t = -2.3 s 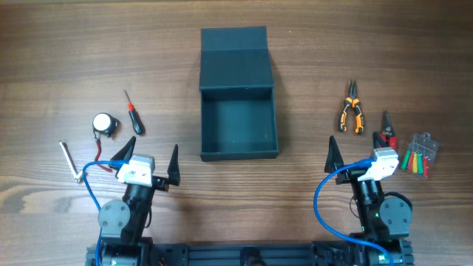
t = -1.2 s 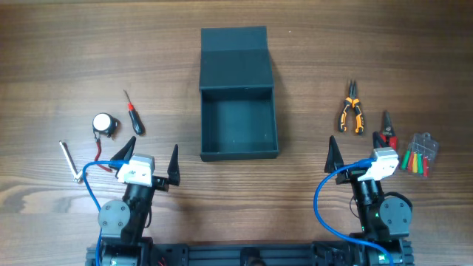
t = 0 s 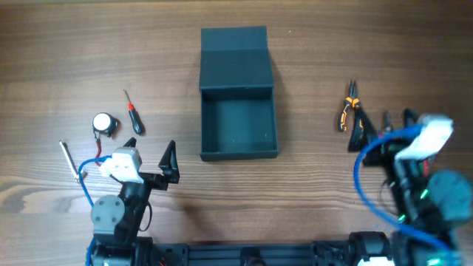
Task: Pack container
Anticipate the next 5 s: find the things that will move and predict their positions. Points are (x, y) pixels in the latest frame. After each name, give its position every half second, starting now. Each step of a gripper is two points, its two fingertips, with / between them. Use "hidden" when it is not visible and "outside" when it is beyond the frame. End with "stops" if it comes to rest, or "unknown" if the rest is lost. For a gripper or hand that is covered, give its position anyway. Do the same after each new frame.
robot's right gripper: (360, 105)/(405, 106) (368, 68)/(415, 75) (358, 63)/(397, 68) (348, 74)/(383, 77) (334, 101)/(365, 104) (335, 106)/(366, 109) (339, 108)/(372, 111) (336, 107)/(368, 111) (345, 109)/(361, 111) stops

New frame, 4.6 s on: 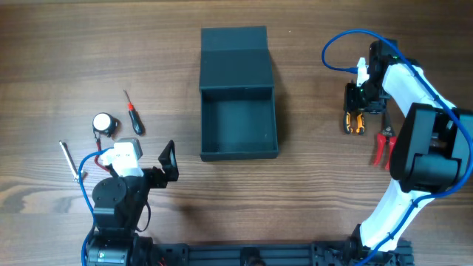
orange and black pliers: (353, 111) (353, 117) (353, 80) (288, 101) (236, 119) (240, 116) (245, 115) (248, 126) stops
robot's right gripper: (346, 109)/(359, 110) (346, 114)/(359, 115) (341, 73)/(355, 73) (233, 109)/(238, 93) (227, 125)/(231, 113) (237, 119)/(241, 107) (239, 120)/(243, 109) (241, 136)/(249, 115) (229, 105)/(248, 80) (389, 47)/(437, 62) (375, 116)/(410, 131)

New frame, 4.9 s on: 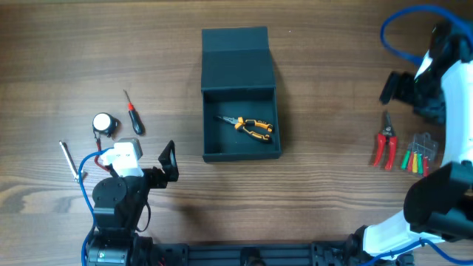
red-handled snips: (386, 143) (386, 143) (387, 143) (384, 142) (380, 140) (377, 137) (348, 117) (279, 100) (234, 117) (238, 110) (240, 107)
robot's right gripper: (382, 105)/(420, 121) (357, 139)/(388, 153) (355, 135)/(386, 149) (363, 138)/(379, 145) (367, 140)/(374, 143) (368, 141)/(372, 142) (360, 101)/(364, 102) (255, 118)/(256, 113) (242, 126)/(243, 122) (245, 119)/(245, 115) (247, 114)/(247, 111)

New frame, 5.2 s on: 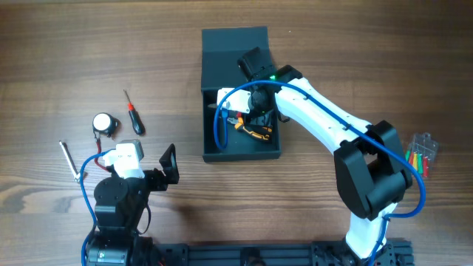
robot's right gripper: (247, 117)/(247, 113) (247, 125)/(248, 109) (240, 115)/(248, 93) (331, 44)/(380, 45) (447, 90)/outside (417, 124)/(450, 147) (412, 129)/(445, 149) (406, 140)/(437, 161) (401, 141)/(431, 161) (402, 138)/(432, 158) (396, 144)/(424, 161)

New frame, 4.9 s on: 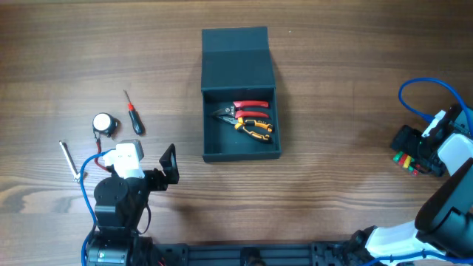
pack of multicoloured screwdrivers: (415, 152) (413, 152) (413, 152) (367, 119) (321, 85) (267, 98) (244, 120) (245, 126) (245, 130) (244, 136) (243, 140)
robot's right gripper: (396, 144)/(426, 162) (400, 146)/(420, 159) (400, 146)/(420, 159) (405, 134)/(426, 148) (333, 65)/(362, 49) (255, 113)/(264, 87) (245, 133)/(249, 110) (245, 138)/(248, 116) (246, 144)/(249, 122) (244, 149)/(250, 118) (231, 109)/(247, 76)

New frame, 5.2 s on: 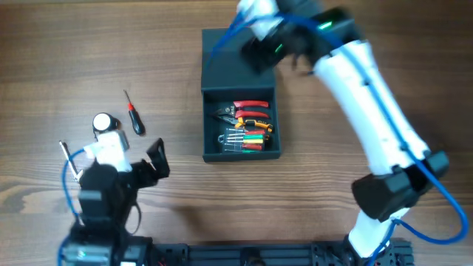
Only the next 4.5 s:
robot's left gripper: (123, 148)/(161, 141) (111, 117)/(151, 101) (114, 122)/(148, 104) (114, 119)/(148, 104) (118, 126)/(152, 113) (127, 126)/(158, 113) (124, 127)/(154, 111) (125, 127)/(154, 112) (126, 129)/(153, 115) (132, 126)/(144, 120)
robot's right gripper: (246, 50)/(278, 25) (355, 8)/(397, 15) (362, 24)/(402, 33) (354, 41)/(393, 49) (355, 37)/(393, 46) (355, 34)/(394, 41) stops

